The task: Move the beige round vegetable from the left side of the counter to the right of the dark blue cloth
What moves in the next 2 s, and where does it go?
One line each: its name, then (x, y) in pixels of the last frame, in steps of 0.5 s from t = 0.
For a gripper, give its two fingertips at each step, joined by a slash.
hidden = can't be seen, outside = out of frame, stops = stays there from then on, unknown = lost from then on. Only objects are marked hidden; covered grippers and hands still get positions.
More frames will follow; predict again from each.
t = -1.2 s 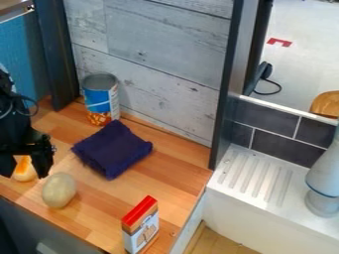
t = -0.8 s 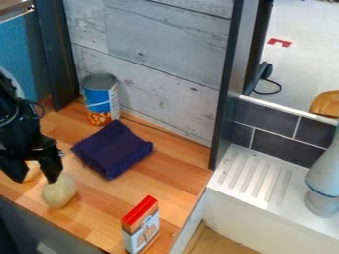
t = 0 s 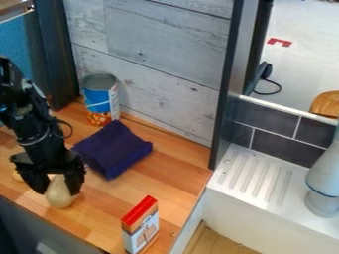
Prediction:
beige round vegetable: (61, 191) (65, 192) (88, 163) (131, 147) (166, 153)
black robot gripper: (41, 194)/(75, 195) (47, 199)/(82, 202) (70, 170)/(106, 173) (114, 154)/(148, 158) (150, 160)/(181, 165)

